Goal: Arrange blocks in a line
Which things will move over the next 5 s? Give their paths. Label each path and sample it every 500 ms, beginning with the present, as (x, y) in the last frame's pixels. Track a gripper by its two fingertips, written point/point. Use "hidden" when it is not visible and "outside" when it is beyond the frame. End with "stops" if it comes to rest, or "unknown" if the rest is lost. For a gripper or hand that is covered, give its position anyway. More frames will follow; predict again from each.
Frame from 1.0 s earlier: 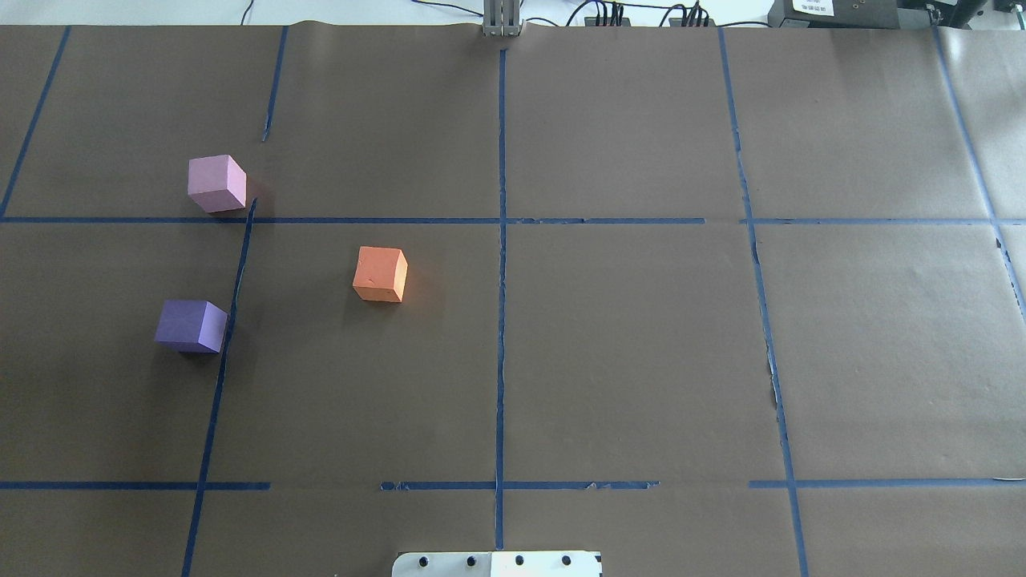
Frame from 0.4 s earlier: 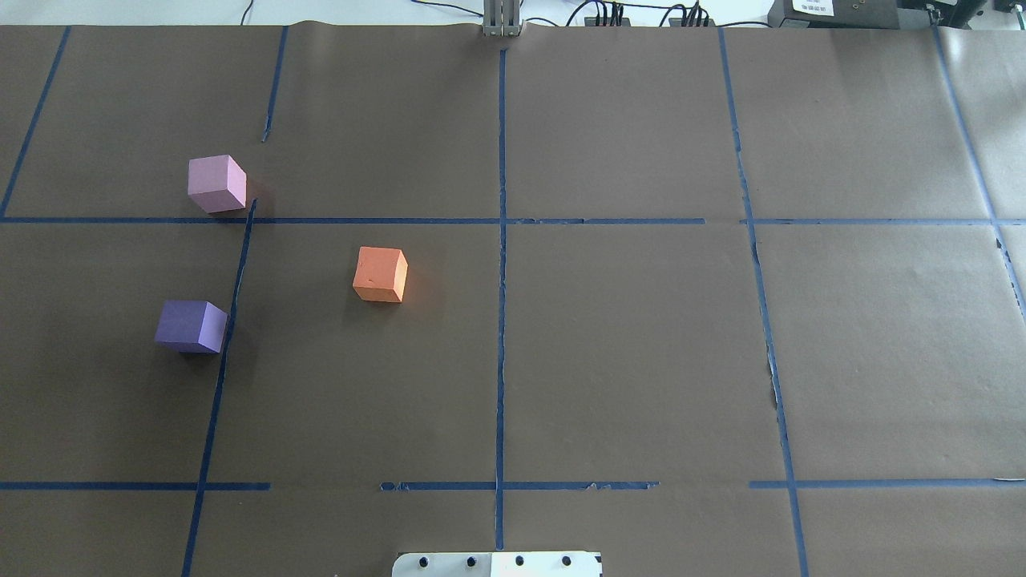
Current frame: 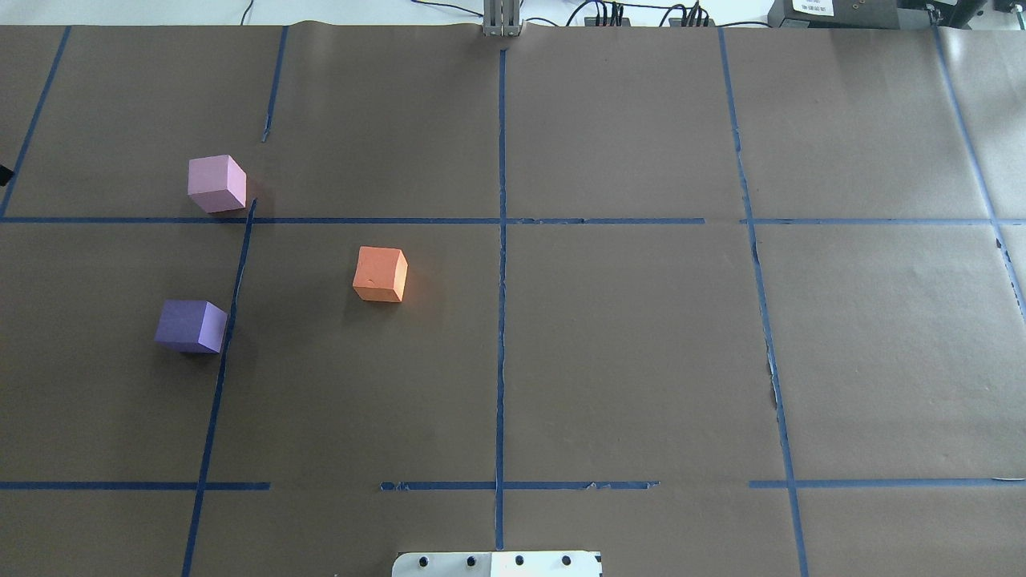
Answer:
orange block: (380, 274) (380, 274) (380, 274) (380, 274) (380, 274) (346, 264) (221, 237) (215, 242) (209, 246) stops
black robot gripper: outside (164, 179)/(228, 186) (311, 231)/(377, 229) (332, 252)/(394, 251) (353, 272)/(410, 272) (320, 260)/(373, 262) (192, 229)/(245, 237) (154, 212)/(213, 218) (115, 194)/(180, 199) (23, 164)/(64, 167) outside

